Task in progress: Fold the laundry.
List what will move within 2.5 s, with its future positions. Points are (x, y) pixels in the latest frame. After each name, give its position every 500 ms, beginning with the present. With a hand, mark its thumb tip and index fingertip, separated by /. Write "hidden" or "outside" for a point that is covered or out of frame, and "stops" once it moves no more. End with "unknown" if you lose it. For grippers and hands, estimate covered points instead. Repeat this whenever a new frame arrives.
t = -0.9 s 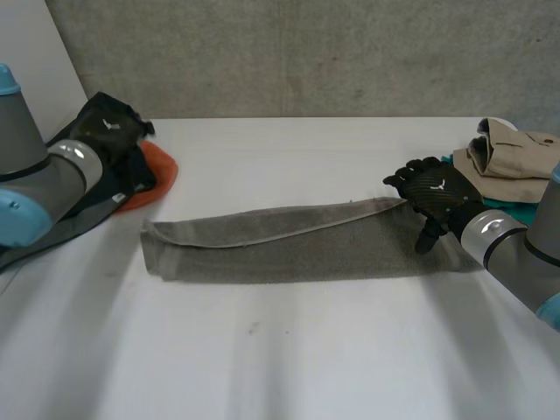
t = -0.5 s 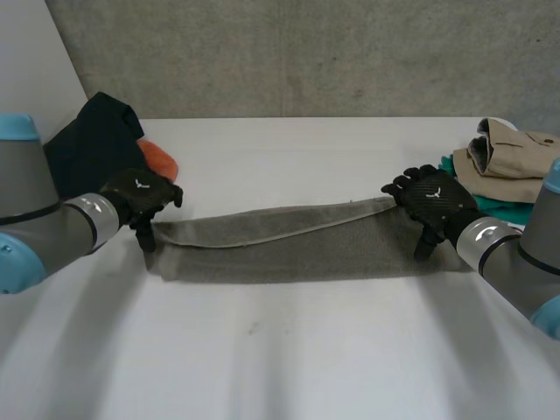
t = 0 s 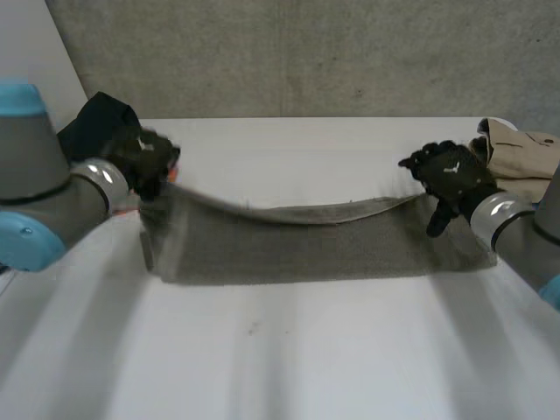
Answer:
gray towel: (311, 238) (296, 209) (283, 114) (262, 99) (285, 198) (306, 271)
left robot hand: (153, 194)/(173, 171) (141, 126)/(161, 93) outside (66, 68)/(74, 58) (107, 217)/(115, 205) (98, 261)/(112, 241)
right robot hand: (431, 234)/(399, 164) (408, 228)/(376, 173) outside (448, 133)/(436, 116) (456, 222)/(439, 204) (473, 249)/(455, 234)

